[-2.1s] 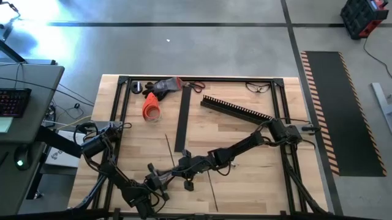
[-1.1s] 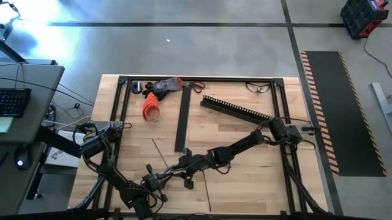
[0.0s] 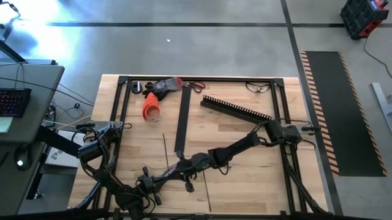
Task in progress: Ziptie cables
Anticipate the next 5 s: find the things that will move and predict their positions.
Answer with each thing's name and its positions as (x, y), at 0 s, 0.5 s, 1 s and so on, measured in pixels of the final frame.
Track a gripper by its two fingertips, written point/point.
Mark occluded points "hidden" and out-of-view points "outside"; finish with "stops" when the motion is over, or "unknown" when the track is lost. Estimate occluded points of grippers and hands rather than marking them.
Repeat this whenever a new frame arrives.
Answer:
robot's right gripper: (167, 178)/(167, 177) (168, 178)/(167, 177) (168, 178)/(168, 177) (168, 177)/(168, 176) (168, 175)/(168, 174) (168, 180)/(168, 179) (168, 180)/(168, 179) (168, 179)/(168, 178) (166, 182)/(165, 181) (161, 168)/(161, 167) (160, 144)/(161, 138)

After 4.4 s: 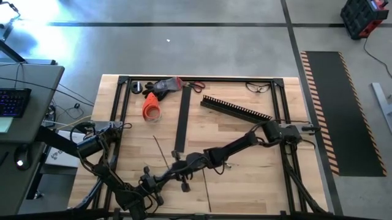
black zip tie: (164, 158) (165, 157) (167, 156) (168, 155) (167, 156) (167, 157) (167, 158) (167, 158) (167, 159) (168, 160) (170, 163)
flat black duct cover: (183, 119) (183, 119) (183, 119) (183, 119) (189, 120) (194, 120) (198, 120) stops
robot's right gripper: (163, 178)/(163, 177) (161, 149)/(161, 145) (162, 141)/(163, 134) (161, 139)/(163, 131) (164, 142)/(165, 135) (165, 148)/(165, 144) (164, 146)/(164, 144) (161, 146)/(163, 139) (162, 143)/(162, 143) (159, 151)/(159, 151) (160, 152)/(160, 152)

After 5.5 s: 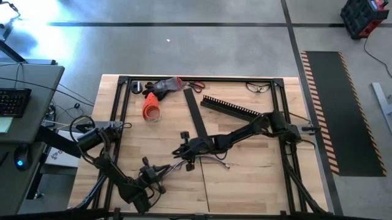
black zip tie: (178, 163) (183, 159) (186, 161) (181, 161) (176, 161) (175, 162) (175, 163) (176, 165) (166, 164) stops
robot's left gripper: (170, 165)/(170, 165) (175, 167)/(175, 167) (182, 170)/(182, 170) (174, 171)/(174, 171) (164, 170)/(164, 170) (174, 170)/(174, 170) (177, 176)/(177, 180) (184, 178)/(183, 184) (185, 180)/(185, 180) (167, 169)/(167, 169) (164, 163)/(164, 163)
robot's right gripper: (172, 153)/(172, 153) (175, 147)/(175, 147) (176, 153)/(176, 153) (172, 155)/(172, 155) (161, 150)/(161, 150) (162, 147)/(162, 147) (162, 145)/(162, 145) (162, 144)/(162, 144) (162, 144)/(162, 144) (162, 146)/(162, 146) (159, 154)/(159, 154)

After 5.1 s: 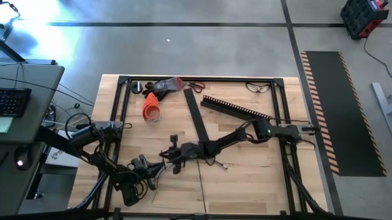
black zip tie: (164, 165) (164, 161) (158, 160) (158, 164) (159, 170) stops
robot's left gripper: (164, 163)/(164, 163) (164, 164)/(164, 164) (164, 164)/(164, 164) (164, 166)/(164, 166) (164, 167)/(165, 170) (157, 160)/(158, 163) (159, 146)/(160, 148) (158, 133)/(159, 135) (160, 127)/(162, 129) (163, 133)/(164, 135) (159, 151)/(159, 153)
robot's right gripper: (159, 154)/(159, 154) (159, 150)/(159, 145) (159, 148)/(159, 143) (161, 147)/(161, 146) (160, 145)/(161, 137) (170, 192)/(166, 182) (157, 196)/(153, 189) (157, 198)/(152, 192) (152, 189)/(149, 184) (149, 188)/(149, 188) (149, 195)/(147, 192)

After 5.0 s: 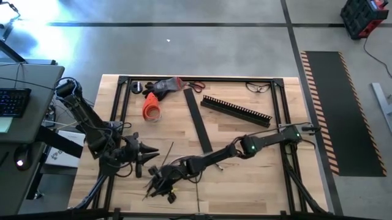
black zip tie: (160, 170) (160, 170) (160, 170) (160, 170) (161, 170) (162, 168) (163, 166) (163, 166) (163, 166) (163, 165) (164, 162)
robot's left gripper: (159, 151)/(159, 153) (159, 145)/(160, 147) (159, 146)/(160, 148) (159, 144)/(160, 146) (159, 146)/(160, 148) (160, 150)/(160, 153) (160, 152)/(161, 154) (158, 154)/(159, 157) (160, 158)/(161, 160) (162, 162)/(163, 164) (162, 160)/(163, 163)
robot's right gripper: (149, 195)/(147, 192) (155, 193)/(151, 188) (155, 200)/(151, 196) (152, 188)/(150, 183) (154, 189)/(152, 185) (159, 187)/(157, 183) (168, 183)/(166, 179) (165, 186)/(162, 182) (174, 190)/(170, 188) (171, 190)/(165, 187) (168, 190)/(165, 188)

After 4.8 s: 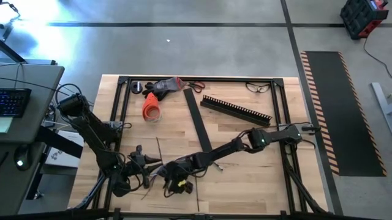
black zip tie: (162, 163) (167, 161) (169, 159) (169, 158) stops
robot's left gripper: (162, 161)/(163, 163) (162, 160)/(163, 163) (158, 166)/(158, 169) (156, 167)/(156, 170) (160, 169)/(161, 171) (172, 164)/(174, 170) (177, 168)/(179, 173) (178, 169)/(178, 170) (176, 172)/(176, 172) stops
robot's right gripper: (169, 190)/(164, 187) (167, 191)/(166, 191) (164, 189)/(164, 189) (164, 188)/(164, 188) (176, 169)/(176, 169) (175, 165)/(175, 165) (176, 167)/(176, 167) (177, 169)/(177, 169) (179, 171)/(179, 165) (173, 172)/(173, 172) (168, 172)/(168, 172)

